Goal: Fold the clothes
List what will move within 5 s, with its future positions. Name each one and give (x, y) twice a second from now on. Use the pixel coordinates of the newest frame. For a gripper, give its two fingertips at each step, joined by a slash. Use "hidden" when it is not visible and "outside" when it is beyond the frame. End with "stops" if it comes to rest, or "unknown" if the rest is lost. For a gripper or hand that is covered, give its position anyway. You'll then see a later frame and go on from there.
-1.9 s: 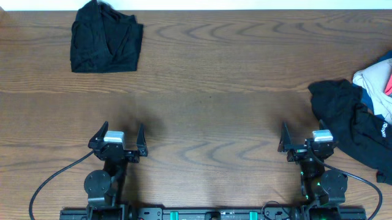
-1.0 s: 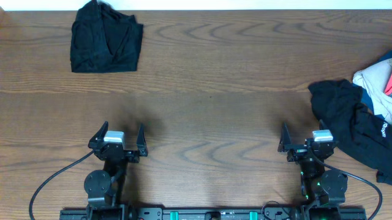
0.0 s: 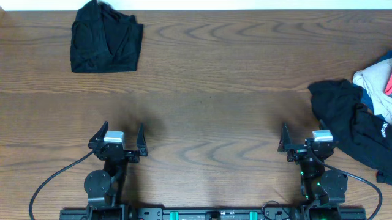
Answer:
robot's right gripper: (285, 123)/(319, 120) (285, 123)/(319, 120) (285, 123)/(319, 120) (285, 123)/(319, 120) (285, 123)/(319, 120) (286, 121)/(321, 119) (285, 119)/(324, 111) (305, 96)/(350, 92) (353, 57)/outside (382, 49)/outside outside

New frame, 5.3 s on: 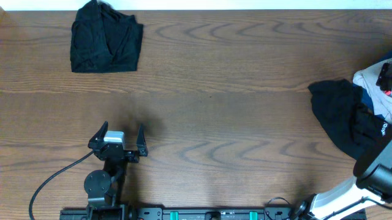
black leggings with red waistband: (389, 86) hidden hidden hidden hidden hidden (311, 54) (282, 64) stops
robot's right gripper: outside (391, 72)/outside outside outside outside (364, 30)/(365, 30) (278, 35)/(284, 36) (200, 66)/(206, 65) (207, 70)/(219, 66) (216, 88)/(226, 77) (215, 95)/(224, 83)

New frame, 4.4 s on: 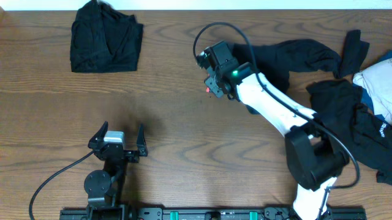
black leggings with red waistband: (282, 64) (282, 64) (282, 64) (280, 64) (271, 68) (263, 72) (255, 76) (246, 80) (237, 81) (228, 82) (226, 82)
robot's left gripper: (109, 123)/(141, 125) (109, 123)/(141, 125) (109, 123)/(141, 125) (109, 123)/(141, 125) (109, 123)/(141, 125) (109, 123)/(141, 125) (123, 120)/(152, 126) (145, 124)/(169, 139) (128, 124)/(156, 126) (147, 112)/(173, 120) (152, 107)/(176, 118)
robot's right gripper: (214, 83)/(225, 73) (216, 95)/(225, 84) (216, 88)/(220, 83) (225, 79)/(225, 79) (224, 42)/(224, 42) (216, 48)/(216, 48) (210, 51)/(211, 51) (214, 49)/(214, 48) (207, 47)/(208, 47) (198, 35)/(199, 34) (191, 34)/(192, 34)

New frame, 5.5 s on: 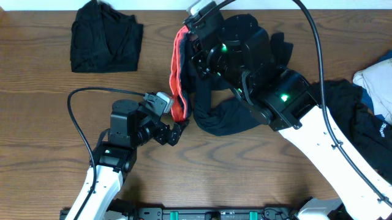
black leggings with red waistband: (224, 82) (223, 82) (222, 82) (217, 80) (211, 77) (210, 72) (213, 64) (217, 57) (241, 56) (281, 55) (299, 59)
robot's left gripper: (164, 106)/(188, 121) (164, 101)/(188, 115) (170, 103)/(183, 111) (175, 105)/(176, 105) (159, 88)/(160, 89) (141, 73)/(142, 74) (120, 64)/(121, 65) (109, 24)/(111, 25) (125, 0)/(127, 1) outside outside
robot's right gripper: (189, 36)/(189, 35) (184, 40)/(185, 40) (185, 43)/(185, 43) (195, 39)/(195, 39) (238, 15)/(239, 15) outside outside outside outside outside outside

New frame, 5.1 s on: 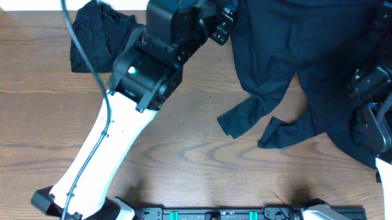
black leggings with red waistband: (301, 60) (224, 72) (177, 80) (175, 81) (173, 81) (173, 81) (173, 81) (173, 81) (176, 82) (192, 84) (214, 87)
robot's left gripper: outside outside (116, 6)/(155, 14) (109, 34)/(146, 35) (100, 51)/(134, 49) (102, 53)/(135, 50) (101, 53)/(135, 51) (101, 53)/(135, 51) (101, 53)/(135, 51) (101, 54)/(135, 51) (118, 56)/(149, 53)
robot's right gripper: outside outside (290, 3)/(303, 0) (270, 36)/(290, 32) (219, 74)/(232, 71) (200, 99)/(214, 95) (203, 102)/(217, 98) (202, 103)/(214, 99) (212, 104)/(212, 104) (255, 100)/(255, 100) (283, 93)/(283, 93)

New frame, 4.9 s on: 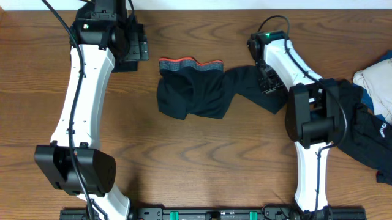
black leggings with red waistband: (214, 87) (214, 87) (214, 87) (214, 87) (214, 87) (212, 85) (211, 82) (213, 84) (215, 86) (210, 91) (207, 95)
robot's left gripper: (110, 55)/(142, 52) (143, 70)/(169, 65) (152, 62)/(176, 58) (155, 68)/(178, 62) (162, 66)/(175, 63) (166, 64)/(166, 64) (152, 36)/(153, 36) (146, 45)/(146, 45) (146, 53)/(147, 53) (144, 58)/(145, 58) (144, 59)/(145, 59)
robot's right gripper: (284, 94)/(284, 94) (275, 94)/(284, 92) (270, 94)/(277, 93) (270, 95)/(277, 93) (270, 94)/(277, 93) (269, 95)/(276, 93) (267, 95)/(276, 94) (221, 63)/(245, 59) (202, 67)/(215, 58) (190, 76)/(198, 68) (184, 79)/(192, 73)

